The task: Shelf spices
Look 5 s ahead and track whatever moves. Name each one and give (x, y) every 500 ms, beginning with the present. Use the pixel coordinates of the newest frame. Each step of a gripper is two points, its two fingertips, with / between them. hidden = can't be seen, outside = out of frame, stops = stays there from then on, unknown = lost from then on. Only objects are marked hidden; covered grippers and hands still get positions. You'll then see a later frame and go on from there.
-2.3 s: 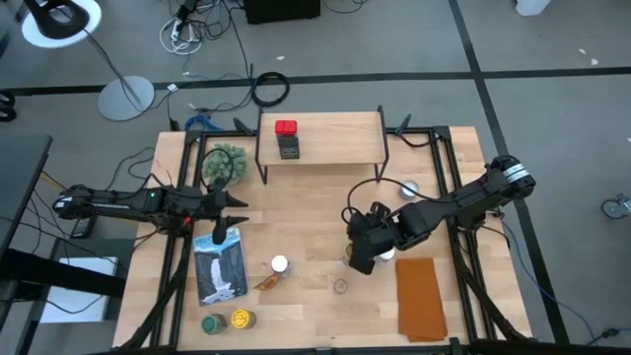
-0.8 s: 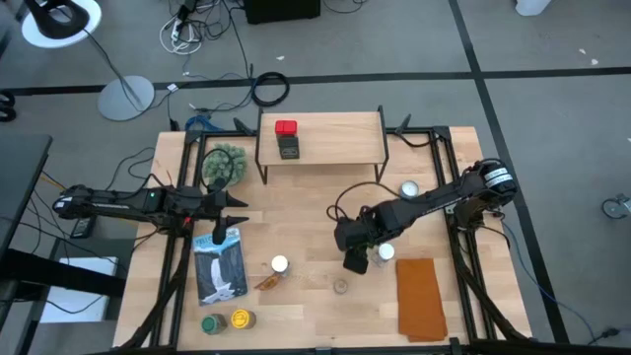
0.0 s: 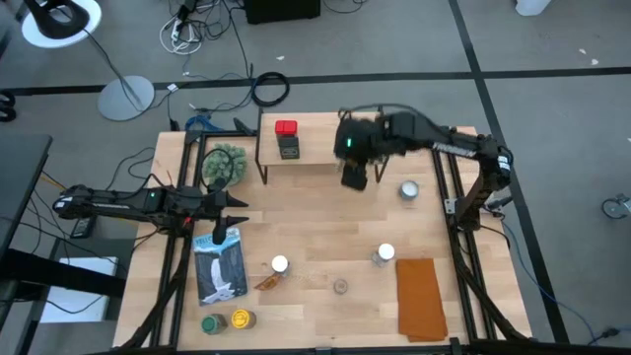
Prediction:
robot's right gripper: (346, 167)/(352, 149) (357, 129)/(365, 114) (360, 127)/(367, 112) (359, 125)/(366, 110) (359, 126)/(366, 110) (357, 127)/(366, 107) (360, 125)/(368, 105) (374, 121)/(385, 102) (392, 161)/(404, 145) (372, 174)/(381, 163) (350, 199)/(357, 181)

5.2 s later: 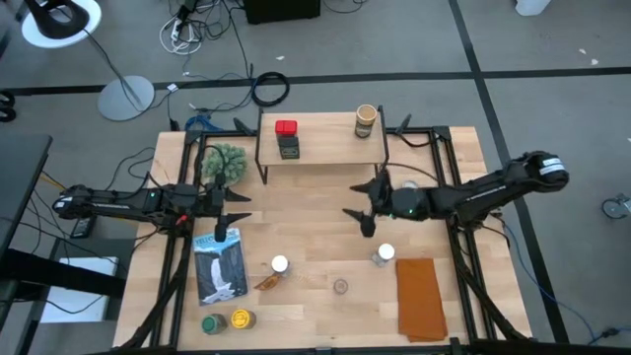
white-capped clear spice jar: (383, 254) hidden hidden hidden hidden hidden (348, 178) (346, 162) (343, 140) stops
robot's right gripper: (341, 211)/(349, 190) (349, 230)/(352, 205) (385, 255)/(375, 232) (391, 261)/(377, 241) (392, 259)/(382, 246) (383, 256)/(375, 244) (361, 210)/(360, 196) (354, 159)/(358, 147) (350, 150)/(355, 138) (346, 148)/(350, 136) (343, 139)/(348, 126)

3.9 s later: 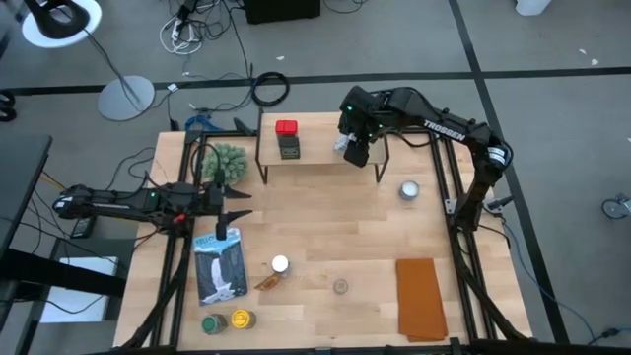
robot's right gripper: (351, 150)/(356, 139) (346, 149)/(351, 136) (344, 139)/(348, 126) (339, 140)/(343, 127) (337, 140)/(341, 126) (343, 136)/(348, 123) (347, 153)/(347, 152) (334, 163)/(334, 163) (333, 150)/(333, 150) (333, 138)/(333, 138) (334, 134)/(334, 134)

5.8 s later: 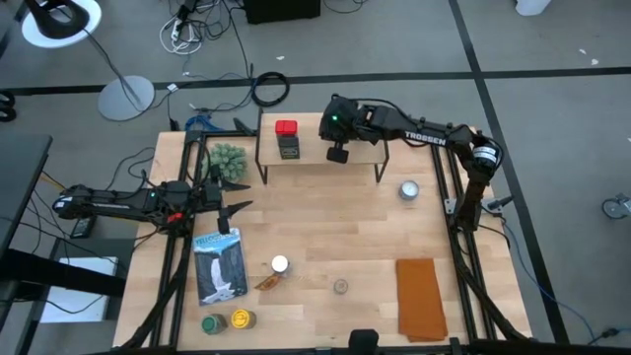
white-capped clear spice jar: (281, 266) (281, 266) (281, 266) (281, 266) (281, 266) (281, 266) (281, 266) (280, 265) (278, 259) (278, 259) (276, 244)
robot's right gripper: (331, 131)/(331, 131) (329, 130)/(329, 130) (325, 157)/(325, 157) (321, 181)/(321, 181) (320, 202)/(320, 202) (319, 229)/(319, 228) (310, 253)/(310, 253) (285, 270)/(285, 270) (288, 251)/(288, 251) (289, 272)/(289, 272) (291, 245)/(291, 245)

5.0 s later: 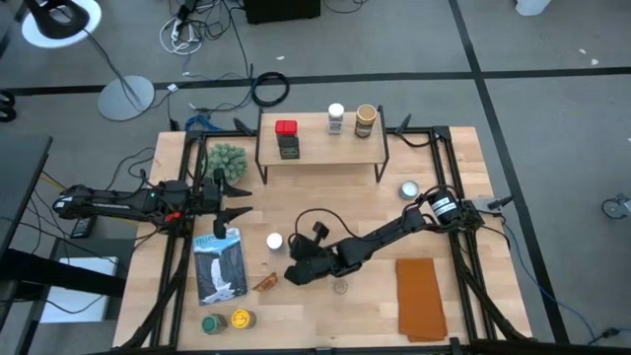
robot's right gripper: (291, 245)/(291, 245) (289, 261)/(289, 260) (302, 256)/(304, 251) (284, 249)/(290, 233) (271, 237)/(276, 219) (271, 252)/(273, 234) (272, 242)/(276, 226) (277, 244)/(282, 229) (273, 240)/(277, 228) (285, 239)/(287, 226) (309, 219)/(310, 205)

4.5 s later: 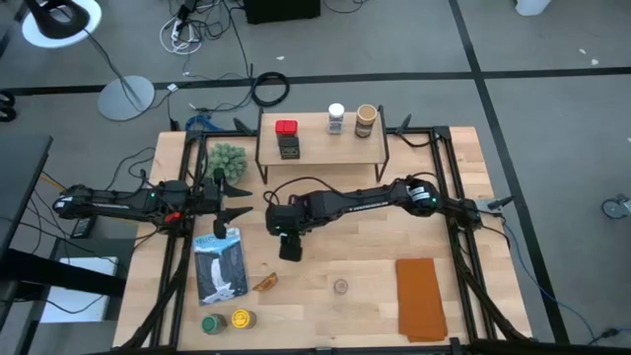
robot's right gripper: (285, 239)/(287, 226) (309, 219)/(310, 205) (325, 162)/(328, 148) (332, 142)/(335, 130) (332, 147)/(333, 136) (333, 144)/(334, 131) (333, 144)/(334, 131) (333, 133)/(335, 119) (348, 142)/(349, 134) (353, 170)/(353, 169) (350, 209)/(350, 209)

